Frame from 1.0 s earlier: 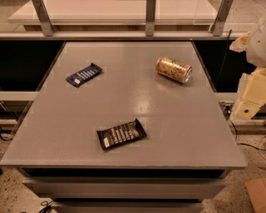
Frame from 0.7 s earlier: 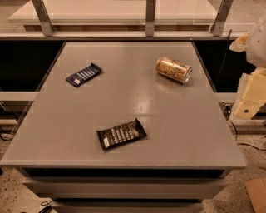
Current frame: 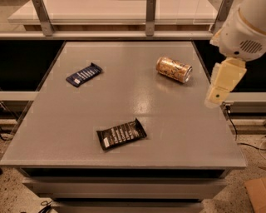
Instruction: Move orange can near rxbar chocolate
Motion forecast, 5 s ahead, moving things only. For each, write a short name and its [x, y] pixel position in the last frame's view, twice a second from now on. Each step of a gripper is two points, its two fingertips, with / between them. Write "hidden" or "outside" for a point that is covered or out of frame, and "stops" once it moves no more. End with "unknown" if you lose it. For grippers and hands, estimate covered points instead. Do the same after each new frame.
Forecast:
orange can: [174, 70] [174, 70] [174, 70] [174, 70] [174, 70] [174, 70] [173, 71] [170, 71] [161, 71] [147, 77] [143, 81]
robot gripper: [211, 105]/[211, 42] [193, 92]/[196, 38] [180, 85]/[186, 39] [171, 82]/[178, 43] [165, 84]/[173, 48] [167, 82]/[174, 54] [168, 80]/[174, 59] [166, 79]/[172, 62] [158, 79]/[162, 62] [146, 86]/[148, 67] [143, 90]/[144, 70]

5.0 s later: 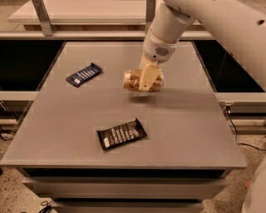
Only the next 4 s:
orange can: [143, 81] [134, 91] [122, 103] [110, 113] [99, 117] [100, 116] [99, 115] stops
robot gripper: [143, 90]/[144, 70] [136, 101]/[134, 81] [126, 114]/[121, 92] [115, 123]/[107, 102] [106, 126]/[95, 106] [106, 126]/[95, 105] [105, 125]/[95, 104] [105, 123]/[94, 102] [108, 130]/[91, 94]

